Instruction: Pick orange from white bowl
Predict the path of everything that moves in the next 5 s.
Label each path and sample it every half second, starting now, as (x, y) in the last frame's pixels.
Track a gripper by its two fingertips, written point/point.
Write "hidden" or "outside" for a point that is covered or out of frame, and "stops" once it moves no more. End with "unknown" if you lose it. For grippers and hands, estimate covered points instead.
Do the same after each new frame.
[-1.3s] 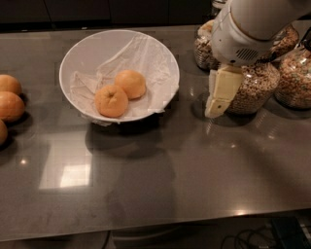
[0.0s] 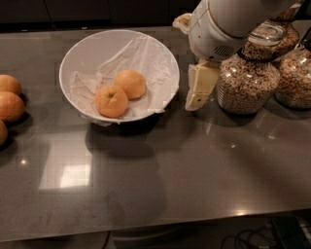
robot gripper: (190, 108)/(174, 23) (182, 106)/(164, 23) (174, 104)/(155, 23) (165, 103)/(145, 24) (159, 102)/(137, 27) (156, 101)/(132, 27) (151, 97)/(125, 28) (144, 98)/(122, 38) (139, 97)/(121, 47) (137, 97)/(120, 54) (137, 98)/(121, 57)

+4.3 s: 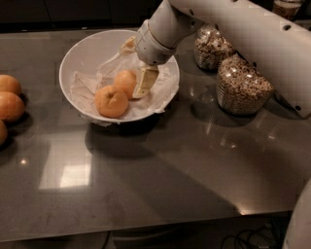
orange: (129, 85) (129, 85) (129, 85) (129, 85) (129, 85) (129, 85) (129, 85) (130, 83) (134, 77) (141, 80) (140, 85)
robot gripper: (137, 96)/(120, 53) (137, 97)/(121, 56) (136, 98)/(121, 59) (135, 99)/(121, 62) (133, 99)/(119, 66) (132, 99)/(118, 70) (131, 99)/(118, 71) (132, 98)/(119, 69) (136, 93)/(121, 64) (144, 80)/(133, 59) (142, 65)/(137, 56)

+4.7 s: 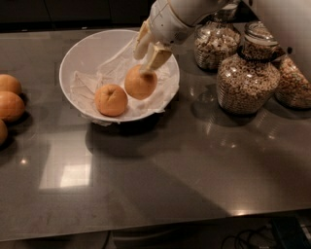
robot gripper: (144, 72)/(137, 57) (141, 61)/(136, 55) (140, 57)/(137, 54) (140, 62)/(137, 59) (142, 76)/(137, 58) (144, 89)/(136, 56) (145, 97)/(136, 57) (145, 102)/(137, 59) (143, 105)/(135, 64) (140, 107)/(133, 70) (139, 107)/(133, 71)

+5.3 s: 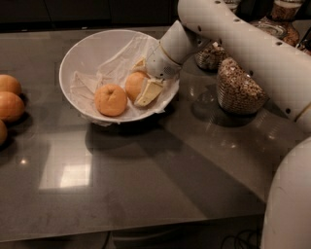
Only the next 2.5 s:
orange: (139, 88) (139, 88) (139, 88) (139, 83) (140, 73) (139, 69)
robot gripper: (138, 105)/(133, 73) (137, 105)/(133, 73) (136, 105)/(132, 73) (137, 100)/(131, 67) (140, 92)/(129, 57) (140, 89)/(128, 52)

